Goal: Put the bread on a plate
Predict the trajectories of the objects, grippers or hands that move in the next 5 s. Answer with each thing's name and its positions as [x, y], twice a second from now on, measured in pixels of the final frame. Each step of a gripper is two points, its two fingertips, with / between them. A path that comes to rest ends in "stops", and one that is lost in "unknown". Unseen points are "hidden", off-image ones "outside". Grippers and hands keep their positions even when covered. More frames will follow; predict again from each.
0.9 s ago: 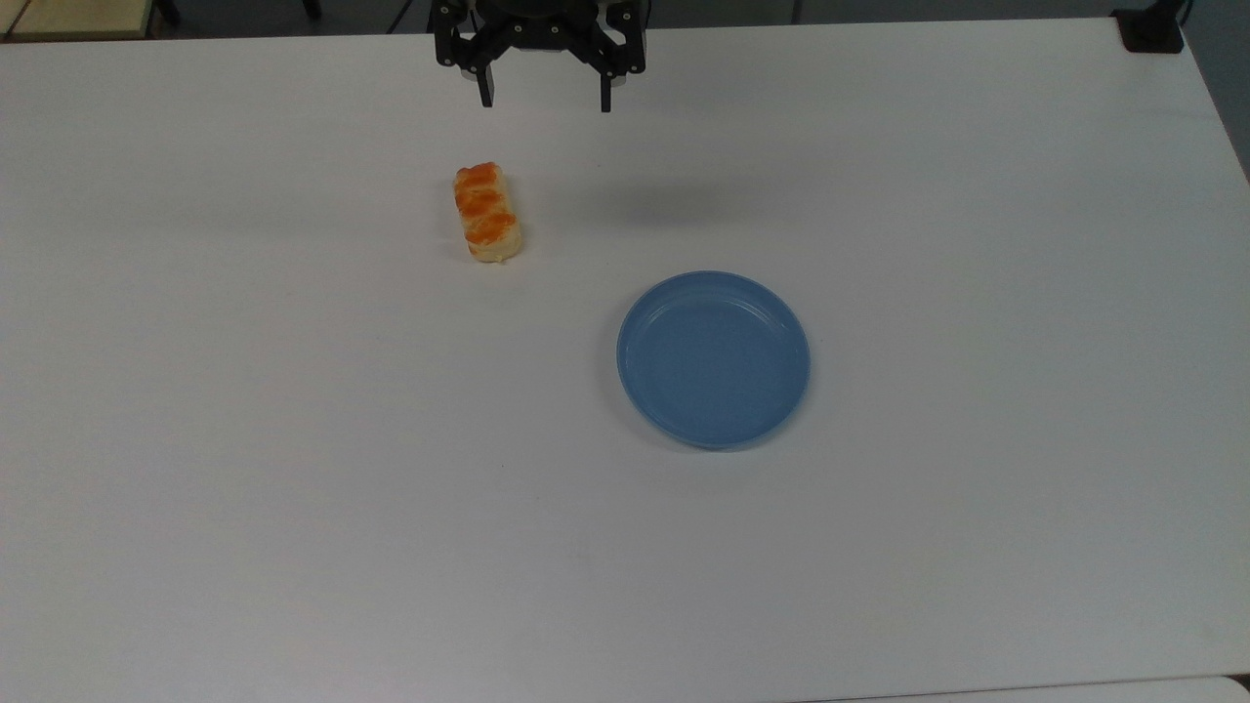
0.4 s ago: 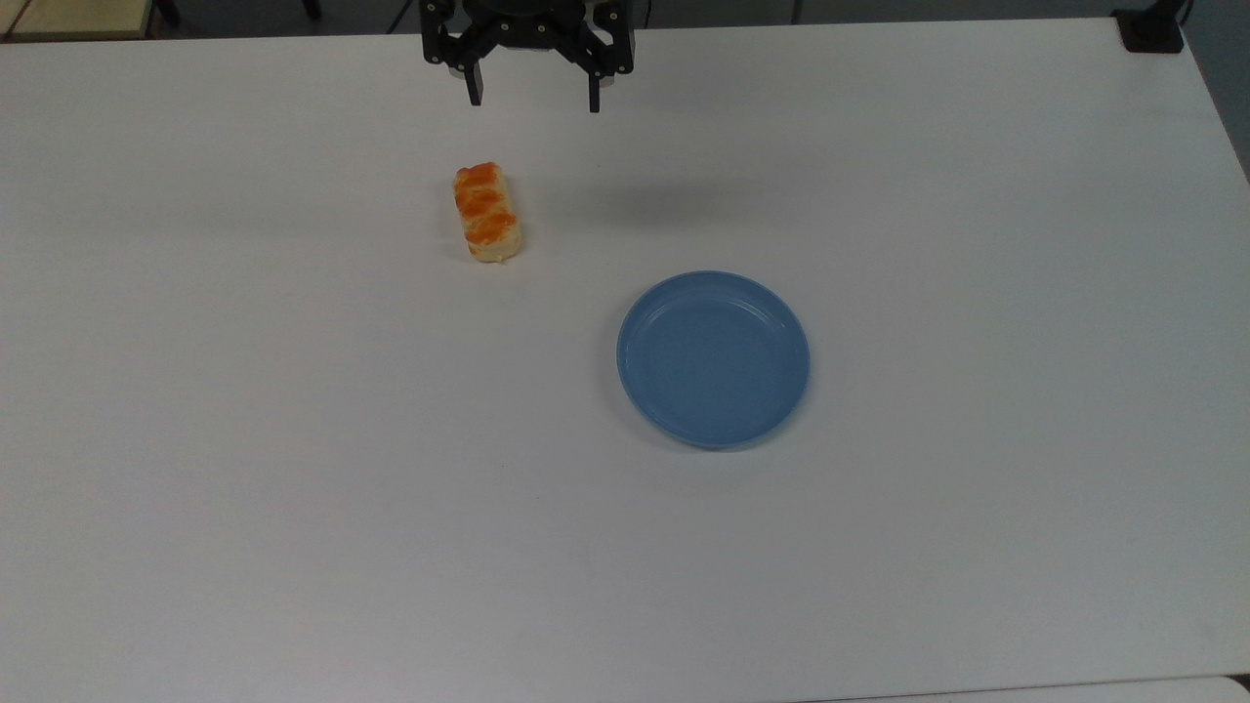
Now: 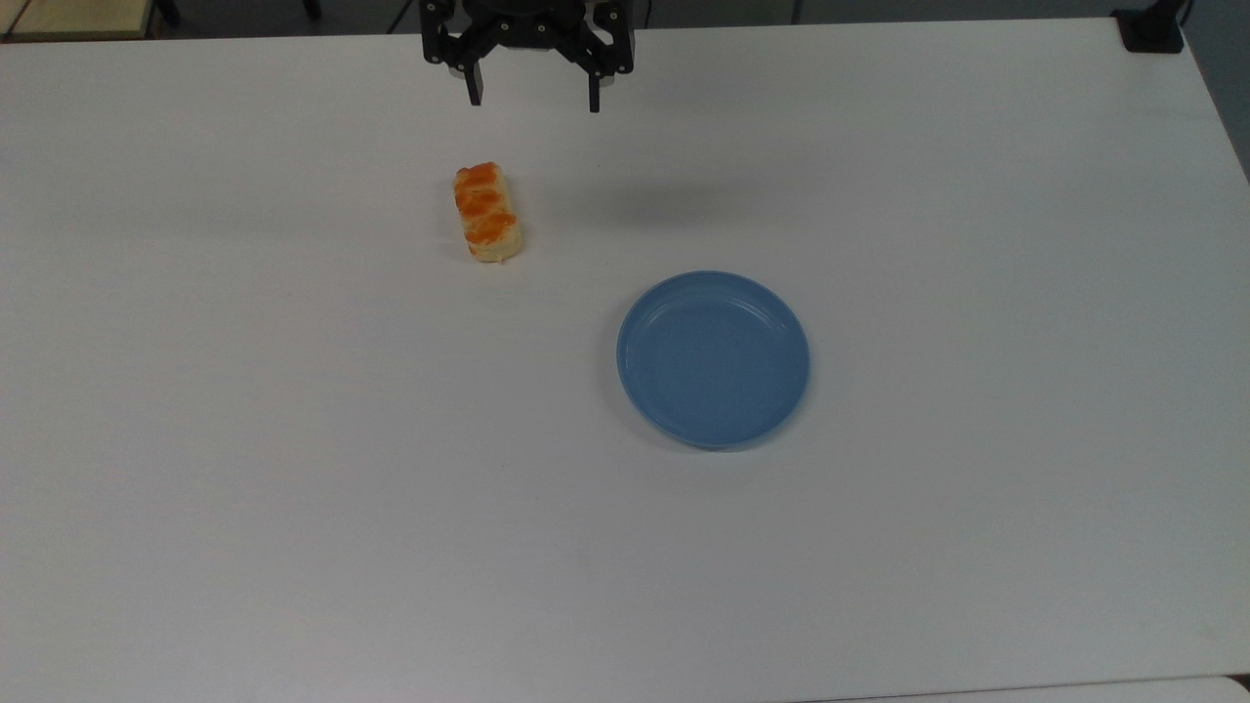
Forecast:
gripper: [483, 105]/[589, 110] [483, 105]/[589, 110] [483, 105]/[589, 110] [483, 106]/[589, 109] [483, 106]/[589, 107] [451, 114]/[552, 109] [461, 147]/[553, 140] [455, 170]/[542, 162] [455, 203]/[535, 194] [452, 219]/[530, 209] [456, 228]/[525, 217]

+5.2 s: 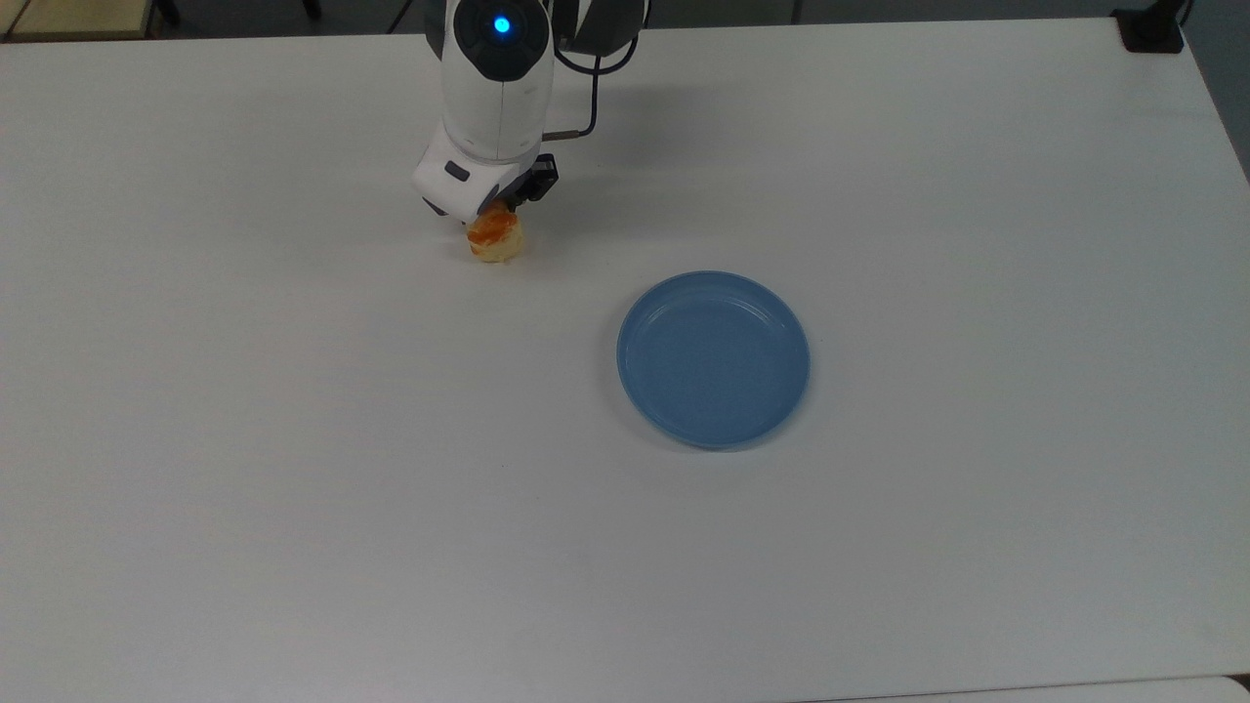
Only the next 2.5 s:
golden bread roll: [490, 213] [483, 230] [602, 298] [692, 338] [699, 360] [699, 361]
gripper: [470, 230]/[511, 223] [463, 243]/[503, 238] [566, 301]/[612, 298] [674, 338]/[718, 334] [661, 346]/[746, 344] [607, 277]/[704, 280]

